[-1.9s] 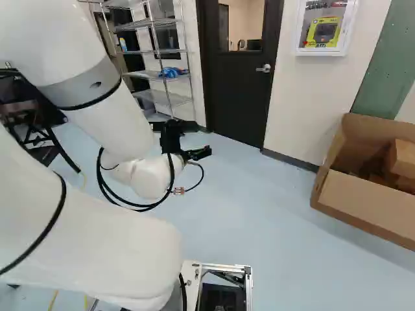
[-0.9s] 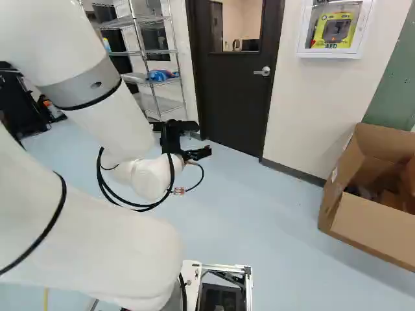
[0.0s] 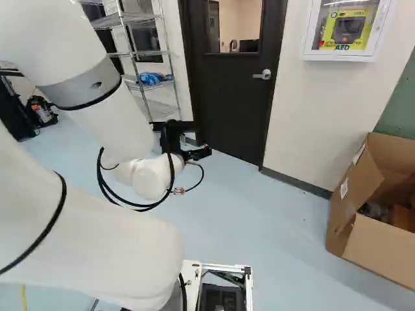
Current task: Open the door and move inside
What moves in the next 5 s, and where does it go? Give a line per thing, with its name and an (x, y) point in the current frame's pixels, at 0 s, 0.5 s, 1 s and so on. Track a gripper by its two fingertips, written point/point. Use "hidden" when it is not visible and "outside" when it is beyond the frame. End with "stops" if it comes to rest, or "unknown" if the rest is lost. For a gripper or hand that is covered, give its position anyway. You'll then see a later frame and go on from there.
black door with window and lever handle: (231, 77) (232, 79) (232, 81) (228, 83) (214, 86) (198, 88) (186, 91) (179, 94) (170, 97) (164, 100) (163, 102)

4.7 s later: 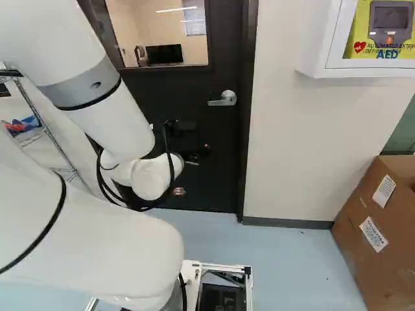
black two-finger gripper: (178, 146)/(210, 150) (178, 144)/(210, 149) (179, 137)/(210, 141) (179, 126)/(211, 130) (180, 116)/(211, 121) (180, 106)/(211, 111) (180, 96)/(211, 100) (181, 94)/(212, 98) (183, 91)/(213, 96) (185, 91)/(213, 95) (187, 98)/(214, 102)

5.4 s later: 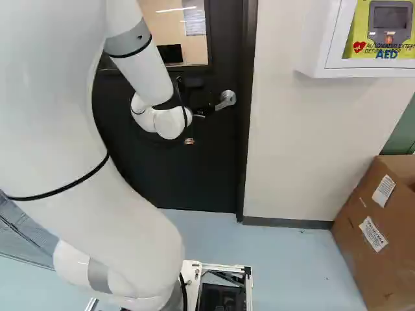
black two-finger gripper: (188, 103)/(215, 108) (187, 108)/(214, 113) (187, 113)/(214, 118) (186, 118)/(214, 123) (185, 113)/(214, 118) (184, 106)/(213, 112) (184, 99)/(214, 104) (187, 91)/(217, 96) (193, 89)/(221, 93) (195, 91)/(222, 96) (196, 97)/(223, 102)

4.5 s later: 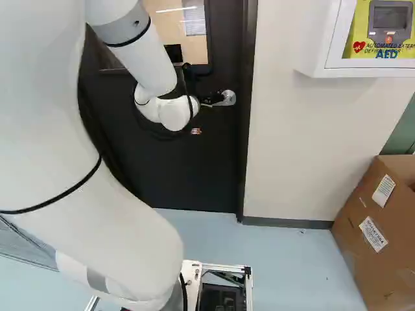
black two-finger gripper: (195, 91)/(222, 96) (196, 97)/(223, 102) (198, 103)/(224, 109) (199, 109)/(225, 115) (201, 108)/(226, 114) (203, 105)/(227, 111) (204, 103)/(227, 108) (202, 101)/(223, 106) (199, 99)/(220, 104) (193, 98)/(214, 103) (177, 99)/(198, 104)

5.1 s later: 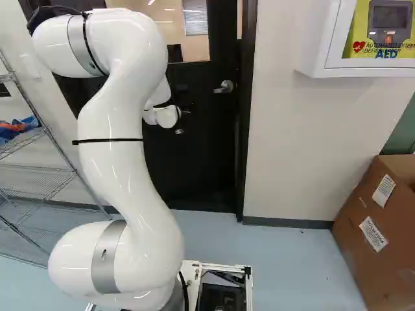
black two-finger gripper: (174, 100)/(195, 104) (169, 99)/(189, 103) (163, 98)/(182, 102) (160, 99)/(179, 102) (161, 100)/(180, 104) (162, 101)/(182, 105) (162, 102)/(183, 107) (162, 106)/(185, 110) (165, 109)/(188, 113) (169, 112)/(194, 117) (172, 116)/(198, 121)

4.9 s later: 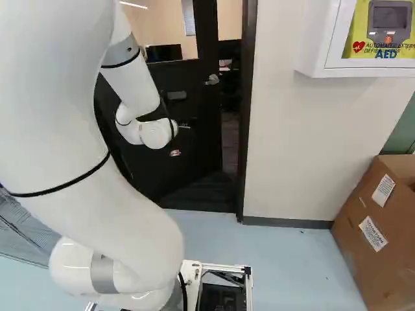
black door with window and lever handle: (159, 91) (159, 91) (159, 91) (158, 92) (157, 94) (163, 97) (168, 100) (169, 103) (169, 105) (169, 108) (170, 110)

